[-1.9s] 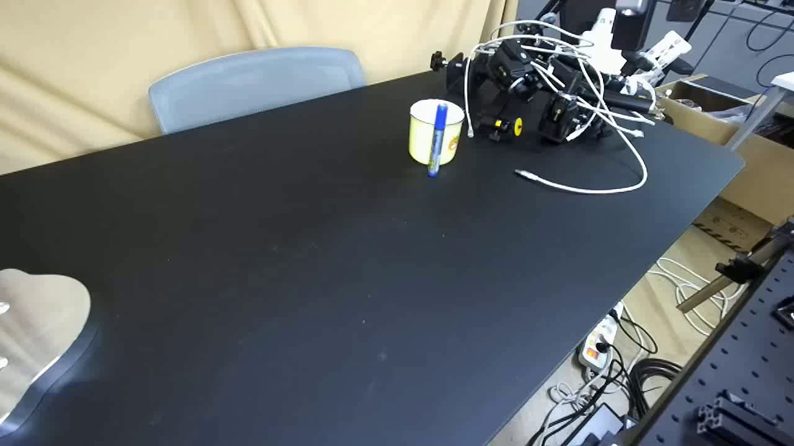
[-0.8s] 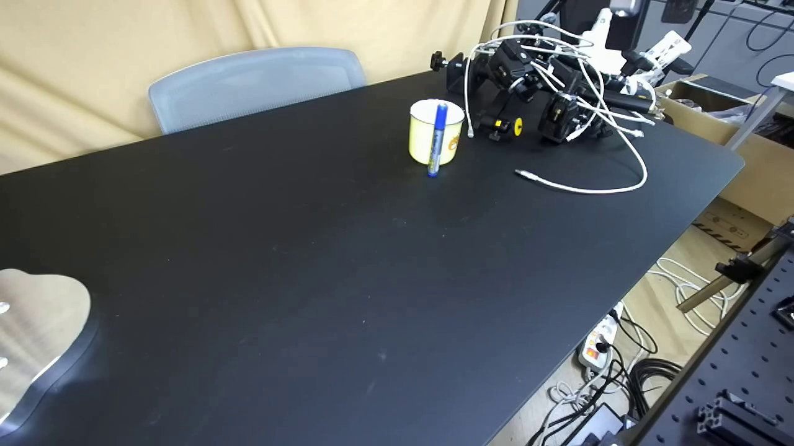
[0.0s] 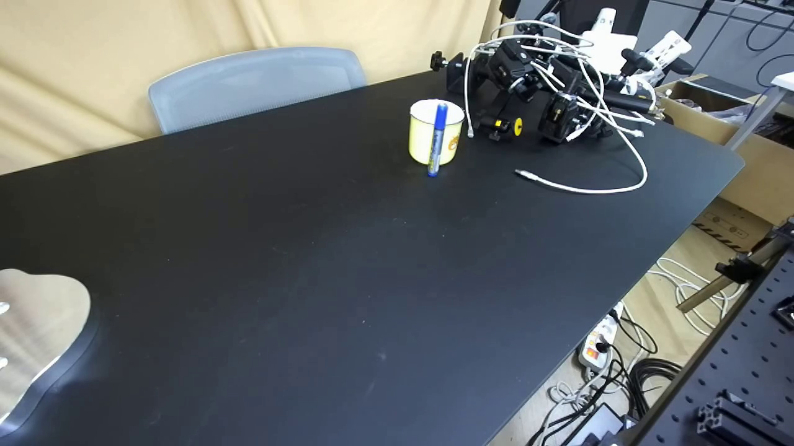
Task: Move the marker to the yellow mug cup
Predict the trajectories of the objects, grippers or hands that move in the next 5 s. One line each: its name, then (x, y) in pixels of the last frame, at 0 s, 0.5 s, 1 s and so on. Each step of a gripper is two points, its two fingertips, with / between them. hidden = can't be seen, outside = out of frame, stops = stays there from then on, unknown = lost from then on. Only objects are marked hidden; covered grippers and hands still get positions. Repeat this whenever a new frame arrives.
blue marker: (437, 140) (437, 140) (437, 140) (437, 140) (437, 140) (439, 140) (439, 140) (424, 144) (388, 160) stops
black robot gripper: (507, 16)/(563, 22) (463, 50)/(518, 54) (428, 83)/(484, 84) (422, 102)/(477, 100) (432, 111)/(474, 108) (446, 113)/(463, 110) (448, 108)/(455, 107) (436, 94)/(442, 93) (433, 90)/(439, 88) (434, 92)/(441, 90) (427, 93)/(457, 88)

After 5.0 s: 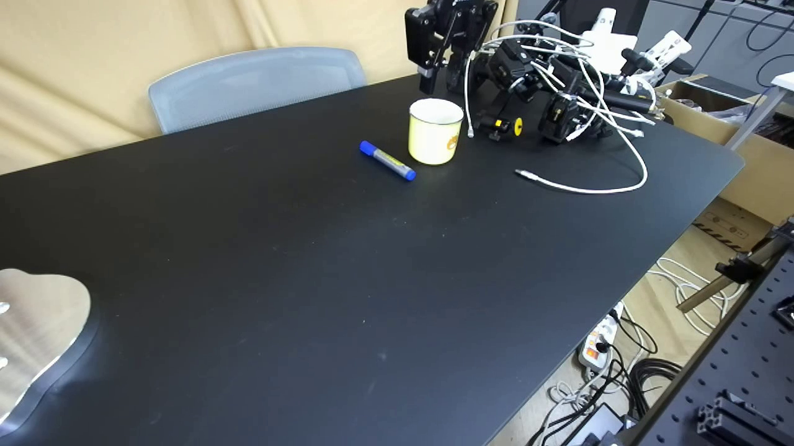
black robot gripper: (427, 93)/(457, 88) (444, 71)/(495, 71) (435, 100)/(490, 97) (433, 110)/(487, 106) (411, 125)/(462, 114) (384, 142)/(431, 122) (356, 159)/(401, 131) (362, 166)/(405, 139) (368, 174)/(410, 148) (385, 175)/(417, 147) (403, 176)/(424, 145)

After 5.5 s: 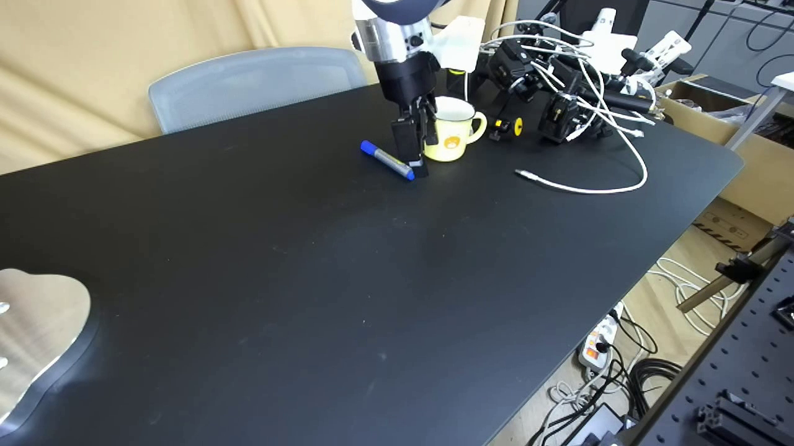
blue marker: (388, 161) (388, 161) (388, 161) (388, 161) (387, 162) (383, 146) (379, 128) (391, 93) (428, 55) (449, 50) (456, 42)
black robot gripper: (421, 176)/(431, 144) (387, 171)/(414, 144) (354, 165)/(398, 145) (349, 160)/(395, 144) (358, 159)/(384, 150) (361, 142)/(379, 135) (363, 122)/(376, 116) (376, 85)/(388, 80) (410, 45)/(423, 41) (432, 40)/(444, 35) (442, 32)/(454, 27)

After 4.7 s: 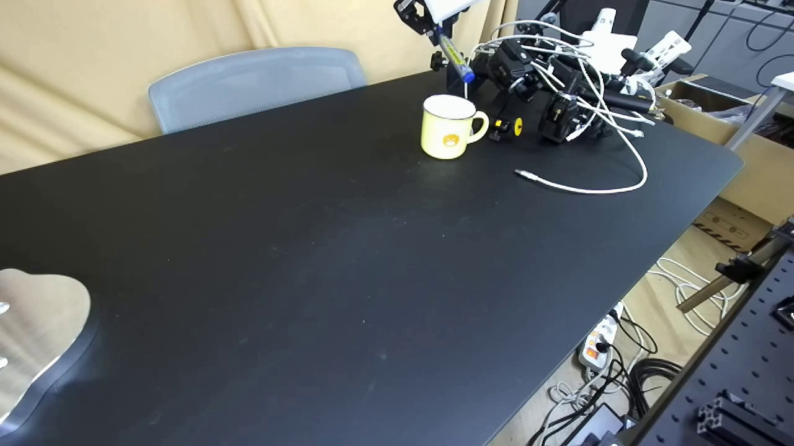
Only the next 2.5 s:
blue marker: (453, 53) (459, 31) (458, 53) (455, 71) (448, 79) (444, 89)
black robot gripper: (435, 43)/(448, 38) (447, 22)/(459, 18) (446, 45)/(459, 40) (444, 61)/(456, 56) (437, 68)/(450, 63) (432, 77)/(444, 72)

